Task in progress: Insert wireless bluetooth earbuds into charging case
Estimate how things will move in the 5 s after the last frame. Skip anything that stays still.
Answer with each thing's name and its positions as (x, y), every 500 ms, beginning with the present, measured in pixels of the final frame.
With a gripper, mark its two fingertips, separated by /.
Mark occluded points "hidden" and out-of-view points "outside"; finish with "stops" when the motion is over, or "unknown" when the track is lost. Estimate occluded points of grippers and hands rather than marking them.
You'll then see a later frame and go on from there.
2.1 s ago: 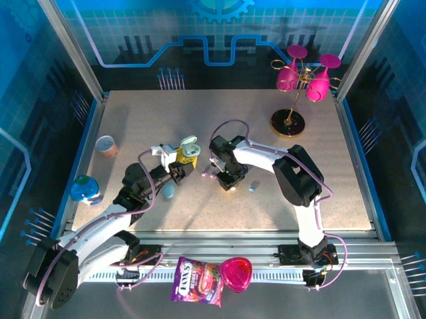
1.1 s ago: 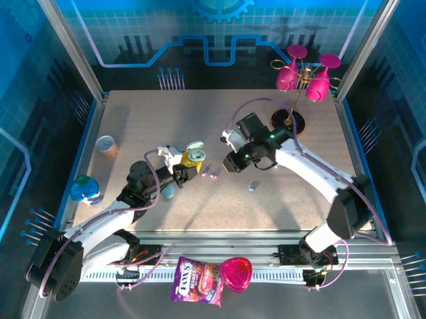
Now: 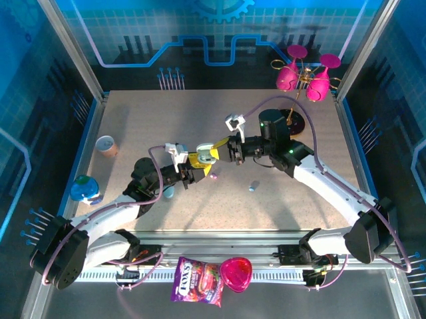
mint green charging case: (206, 154) (206, 153) (206, 153) (207, 153) (208, 154) (208, 158) (207, 155) (208, 151) (209, 149) (219, 144) (227, 140)
robot's left gripper: (208, 158)/(211, 164) (208, 157)/(211, 163) (209, 157)/(211, 163) (209, 157)/(212, 163) (209, 156)/(212, 163) (209, 158)/(212, 166) (208, 153)/(211, 160) (209, 149)/(213, 156) (208, 146)/(213, 155) (200, 148)/(214, 168) (199, 155)/(215, 174)
robot's right gripper: (212, 147)/(213, 146) (212, 150)/(213, 148) (212, 151)/(214, 148) (213, 152)/(217, 147) (218, 145)/(227, 136) (214, 138)/(227, 133) (215, 141)/(225, 141) (211, 141)/(211, 146) (211, 140)/(211, 142) (226, 135)/(228, 137) (228, 132)/(231, 133)

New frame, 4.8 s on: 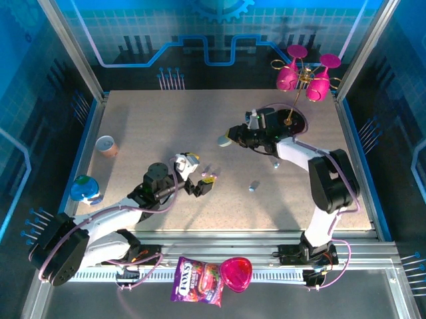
mint green charging case: (225, 140) (230, 140) (236, 142) (236, 143) (236, 143) (236, 143) (236, 143) (236, 143) (236, 143) hidden hidden
pink charging case: hidden hidden hidden hidden hidden hidden (204, 159) (206, 163) (207, 164) (210, 157) (211, 149)
robot's left gripper: (200, 157)/(215, 176) (197, 152)/(214, 169) (178, 148)/(199, 157) (175, 159)/(191, 168) (174, 165)/(183, 172) (179, 164)/(186, 168) (200, 156)/(205, 163) (208, 157)/(211, 165) (208, 161)/(212, 169) (204, 153)/(214, 172) (207, 145)/(215, 162)
robot's right gripper: (228, 132)/(231, 134) (231, 132)/(236, 135) (240, 127)/(253, 132) (240, 138)/(254, 138) (240, 140)/(255, 140) (242, 137)/(256, 138) (225, 148)/(236, 152) (212, 160)/(219, 162) (213, 162)/(216, 163) (216, 154)/(218, 156) (218, 145)/(217, 148)

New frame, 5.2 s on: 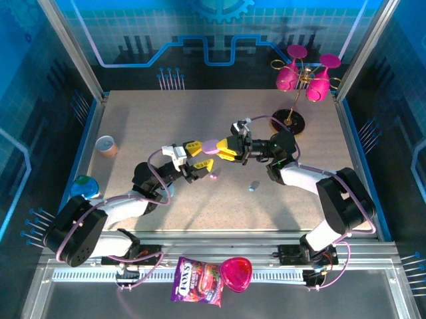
pink charging case: (211, 147) (211, 147) (210, 149) (210, 153) (210, 158) (212, 163) stops
robot's left gripper: (207, 145)/(213, 159) (208, 144)/(214, 156) (210, 144)/(214, 153) (212, 148)/(215, 156) (209, 155)/(212, 163) (212, 160)/(213, 168) stops
robot's right gripper: (219, 145)/(218, 148) (219, 145)/(217, 148) (218, 146)/(217, 149) (221, 141)/(218, 150) (223, 151)/(227, 141) (216, 168)/(222, 151) (217, 165)/(224, 150) (219, 160)/(226, 148) (221, 151)/(231, 139) (222, 152)/(234, 135) (225, 152)/(230, 142)

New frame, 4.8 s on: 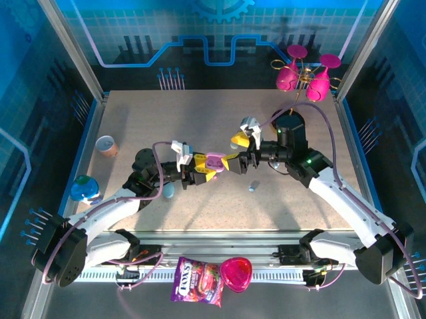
pink charging case: (215, 163) (216, 161) (216, 158) (217, 155) (215, 155) (214, 157) (214, 157) (214, 158) (209, 159) (205, 159) (204, 159)
robot's left gripper: (214, 162)/(215, 170) (215, 162)/(216, 170) (215, 163)/(216, 170) (214, 157)/(216, 174) (215, 155)/(217, 172) (215, 156)/(217, 169) (215, 156)/(217, 169) (215, 158)/(217, 167) (209, 160)/(211, 169) (205, 159)/(207, 167) (204, 159)/(206, 168)
robot's right gripper: (223, 154)/(233, 137) (222, 152)/(225, 146) (222, 151)/(222, 150) (225, 144)/(225, 144) (224, 144)/(224, 143) (223, 146)/(223, 145) (222, 145)/(222, 145) (220, 149)/(224, 142) (237, 142)/(248, 129) (232, 147)/(243, 146) (209, 163)/(218, 162)

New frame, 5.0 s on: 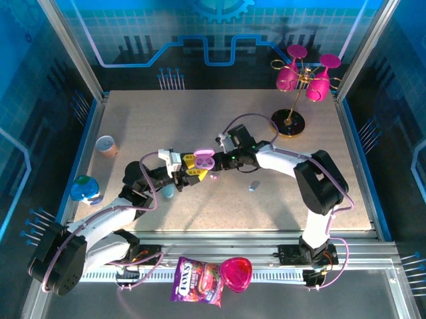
robot's right gripper: (209, 163)/(218, 162) (197, 167)/(205, 164) (197, 176)/(205, 173) (203, 174)/(213, 171) (207, 180)/(217, 178) (207, 174)/(218, 172) (211, 177)/(222, 176) (206, 173)/(214, 172) (208, 172)/(216, 169) stops

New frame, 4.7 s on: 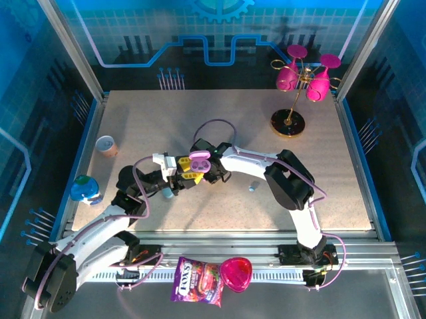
pink charging case: (200, 161) (200, 161) (200, 161) (201, 161) (204, 160) (209, 159) stops
pink earbud: hidden hidden hidden hidden (235, 169) (232, 163) (224, 161) (215, 161) stops
robot's left gripper: (200, 162)/(202, 171) (200, 162)/(202, 171) (200, 162)/(202, 171) (200, 161)/(203, 170) (203, 161)/(206, 169) (208, 160)/(211, 168) stops
robot's right gripper: (211, 174)/(216, 170) (211, 174)/(215, 170) (211, 173)/(214, 171) (221, 164)/(224, 163) (234, 163)/(237, 163) (232, 153)/(234, 153) (216, 156)/(218, 155) (214, 154)/(216, 152) (214, 154)/(216, 152) (212, 155)/(217, 152) (212, 154)/(219, 150)

